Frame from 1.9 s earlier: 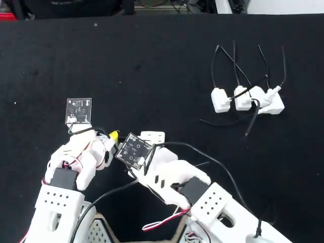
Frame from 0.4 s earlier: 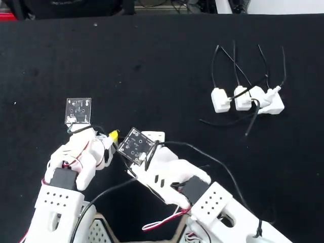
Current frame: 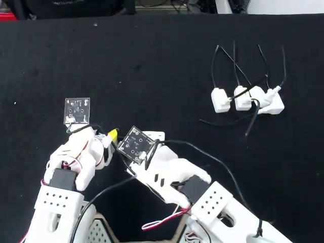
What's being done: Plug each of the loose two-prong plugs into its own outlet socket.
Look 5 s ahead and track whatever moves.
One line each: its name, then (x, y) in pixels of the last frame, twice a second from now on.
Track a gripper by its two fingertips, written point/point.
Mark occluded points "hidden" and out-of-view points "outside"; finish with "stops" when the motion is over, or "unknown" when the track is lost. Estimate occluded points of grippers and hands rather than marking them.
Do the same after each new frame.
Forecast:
white outlet socket with black cord: (151, 138) (151, 138) hidden (151, 138) (151, 138) (151, 136) (148, 143) (146, 150) (141, 152) (137, 154) (135, 155)
white two-prong plug with black cord: hidden hidden hidden hidden hidden hidden hidden (160, 141) (154, 142) (147, 144) (140, 147)
left gripper: (116, 133)/(117, 141) (116, 132)/(116, 141) (103, 126)/(103, 137) (97, 124)/(97, 134) (102, 118)/(100, 130) (103, 123)/(101, 136) (99, 136)/(97, 148) (96, 148)/(94, 161) (85, 142)/(83, 154) (74, 132)/(72, 143) (68, 129)/(66, 140)
right gripper: (141, 159)/(149, 149) (142, 157)/(150, 147) (145, 153)/(153, 143) (153, 145)/(160, 135) (152, 149)/(159, 140) (159, 144)/(166, 135) (158, 145)/(165, 135) (158, 146)/(163, 136) (151, 147)/(157, 137) (144, 149)/(150, 139) (138, 152)/(143, 142)

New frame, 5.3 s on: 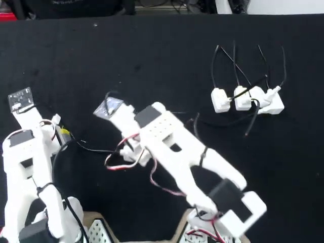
white outlet socket with black cord: (135, 154) (137, 146) (137, 146) (137, 146) (137, 146) (138, 146) (137, 145) (137, 144) (140, 141) (142, 140) (142, 139)
white two-prong plug with black cord: (137, 150) (141, 140) (140, 138) (140, 138) (140, 138) (140, 140) (139, 139) (139, 139) (142, 137) stops
right gripper: (134, 155)/(140, 145) (138, 145)/(144, 135) (138, 143)/(143, 133) (138, 143)/(143, 133) (138, 143)/(143, 133) (138, 144)/(143, 135) (137, 144)/(143, 134) (137, 143)/(142, 134) (140, 141)/(145, 131) stops

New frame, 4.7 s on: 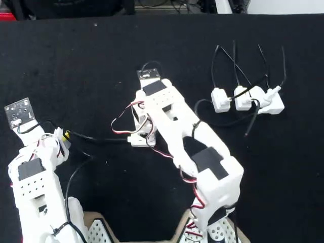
white outlet socket with black cord: (142, 140) (141, 138) (144, 135) (166, 115) (191, 101) (202, 95) stops
white two-prong plug with black cord: (144, 136) (142, 134) (145, 131) (167, 112) (192, 97) (203, 92) stops
white socket and plug pair: (221, 100) (221, 100) (221, 100) (221, 100) (222, 100) (225, 99) hidden (227, 98) stops
left gripper: (68, 134)/(69, 144) (69, 134)/(69, 145) (69, 135)/(69, 145) (69, 135)/(69, 145) (69, 135)/(69, 145) (69, 135)/(69, 145) (65, 141)/(67, 154) (62, 146)/(66, 161) (66, 152)/(72, 169) (84, 158)/(89, 182) (84, 164)/(89, 187)
right gripper: (142, 140)/(147, 131) (140, 139)/(146, 130) (142, 136)/(150, 127) (163, 116)/(172, 109) (188, 100)/(199, 97) (195, 88)/(213, 87) (208, 101)/(228, 99) (212, 135)/(229, 134) (205, 154)/(218, 153) (200, 161)/(210, 160) (200, 168)/(210, 167)

